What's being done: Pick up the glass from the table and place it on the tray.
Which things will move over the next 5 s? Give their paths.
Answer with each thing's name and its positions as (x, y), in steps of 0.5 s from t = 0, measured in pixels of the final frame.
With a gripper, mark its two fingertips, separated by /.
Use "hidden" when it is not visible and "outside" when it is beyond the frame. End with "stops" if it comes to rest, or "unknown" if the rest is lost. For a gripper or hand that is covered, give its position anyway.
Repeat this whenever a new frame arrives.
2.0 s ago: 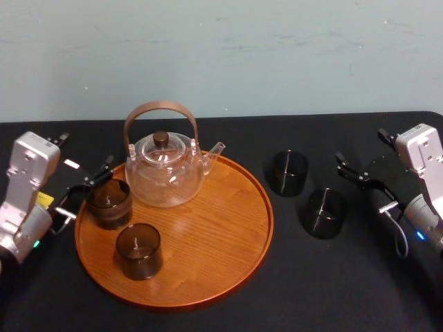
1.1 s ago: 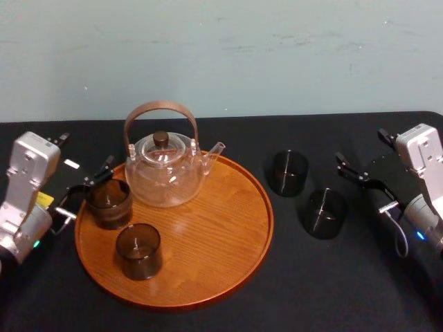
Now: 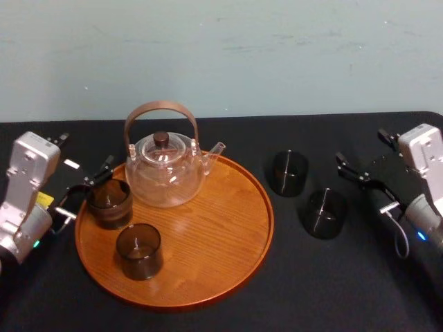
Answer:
smoky glass cup: (325, 214) (325, 214) (325, 214) (325, 214) (325, 214) (325, 214) (325, 213) (325, 212) (326, 210) (317, 205) (318, 205)
robot's right gripper: (341, 152)/(380, 132) (316, 176)/(352, 154) (309, 201)/(345, 178) (317, 208)/(354, 186) (315, 219)/(351, 199) (315, 221)/(350, 202) (318, 224)/(353, 206) (318, 222)/(352, 205) (307, 213)/(340, 196) (296, 208)/(328, 191) (299, 207)/(327, 192)

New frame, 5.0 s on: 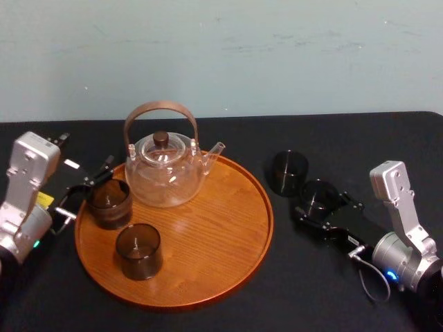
smoky glass cup: (318, 205) (318, 203) (300, 195) (260, 207) (234, 219) (207, 231) (192, 239) (190, 244) (192, 248) stops
robot's right gripper: (299, 207)/(327, 192) (299, 206)/(327, 190) (279, 202)/(307, 181) (240, 217)/(266, 192) (215, 230)/(238, 202) (188, 243)/(210, 213) (172, 253)/(193, 221) (173, 259)/(194, 228) (175, 263)/(196, 232) (174, 264)/(197, 230) (180, 252)/(204, 217)

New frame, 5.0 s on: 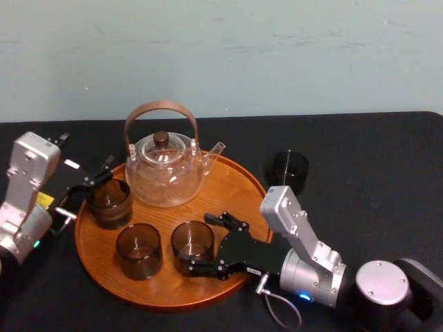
robot's right gripper: (180, 252)/(204, 217) (191, 229)/(218, 190) (226, 208)/(257, 173) (274, 197)/(309, 171) (305, 195)/(341, 174) (311, 182)/(346, 164) (301, 175)/(333, 157) (289, 171)/(320, 153) (277, 167)/(306, 149) (270, 171)/(297, 154) (270, 171)/(298, 153)

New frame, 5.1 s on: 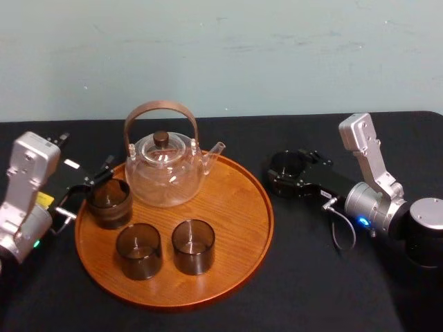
smoky glass cup: (287, 174) (287, 174) (287, 174) (287, 174) (287, 174) (287, 174) (287, 174) (287, 174) (285, 166) (277, 147) (259, 141)
robot's right gripper: (271, 170)/(298, 152) (272, 169)/(297, 153) (272, 169)/(297, 153) (272, 169)/(297, 153) (272, 169)/(297, 153) (272, 169)/(297, 153) (272, 169)/(297, 153) (272, 169)/(297, 153) (272, 169)/(297, 153) (263, 141)/(290, 120) (242, 139)/(267, 115)

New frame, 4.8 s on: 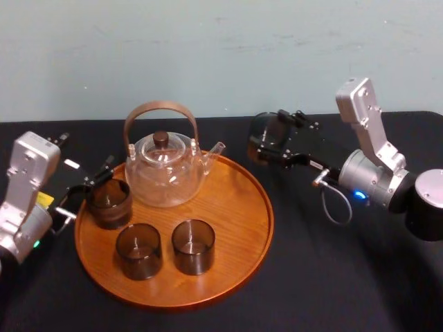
smoky glass cup: (268, 138) (247, 147) (235, 163) (231, 180) (231, 186) (232, 191) (233, 194) (233, 196) stops
robot's right gripper: (252, 136)/(278, 113) (230, 147)/(254, 123) (218, 163)/(241, 138) (216, 181)/(239, 156) (216, 185)/(239, 160) (216, 190)/(238, 166) (218, 194)/(240, 171) (218, 194)/(241, 170) (219, 192)/(244, 166) (241, 155)/(270, 127) (298, 146)/(332, 123)

